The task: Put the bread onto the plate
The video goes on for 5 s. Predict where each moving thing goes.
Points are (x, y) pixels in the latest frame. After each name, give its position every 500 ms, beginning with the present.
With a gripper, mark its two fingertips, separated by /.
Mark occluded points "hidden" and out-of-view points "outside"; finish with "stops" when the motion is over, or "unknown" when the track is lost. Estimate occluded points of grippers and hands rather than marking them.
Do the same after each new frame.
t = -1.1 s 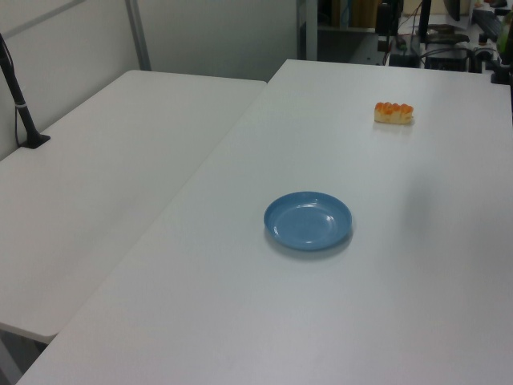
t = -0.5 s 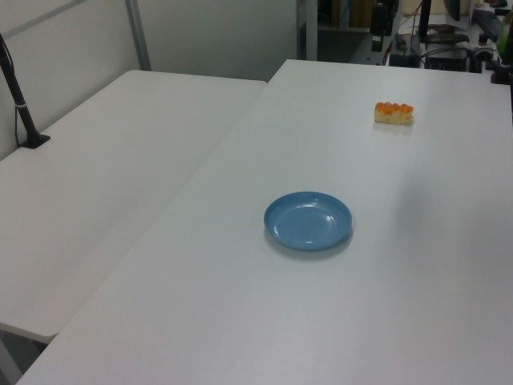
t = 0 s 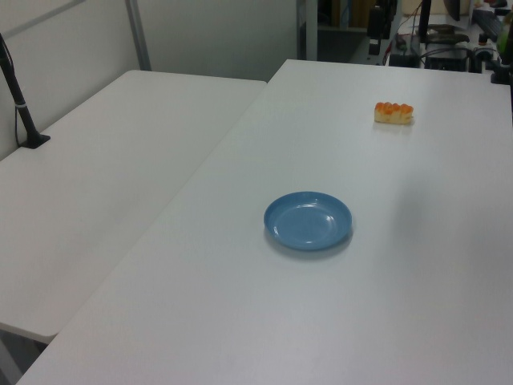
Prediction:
orange-topped bread: (394, 113) (394, 113) (394, 113) (394, 113) (394, 113) (394, 113) (390, 113) (348, 113) (326, 168) (317, 206) (303, 220)
gripper: (384, 40)/(374, 55) (384, 41)/(374, 56) (393, 43)/(390, 59) (417, 36)/(417, 50) (409, 76)/(403, 89) (396, 101)/(388, 116) (393, 112)/(390, 118) (352, 110)/(347, 114) (327, 167)/(319, 172) (318, 206)/(310, 211) (309, 213)/(292, 222)

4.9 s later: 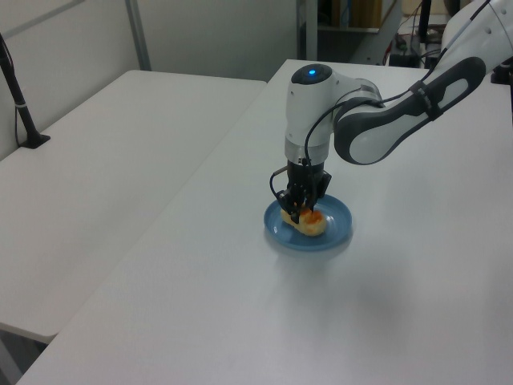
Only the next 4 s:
gripper: (308, 215)/(296, 222) (327, 152)/(296, 166) (354, 111)/(329, 128) (354, 111)/(329, 128) (360, 101)/(339, 120) (412, 11)/(400, 22) (394, 37)/(381, 50) (388, 44)/(374, 57) (388, 44)/(375, 57)

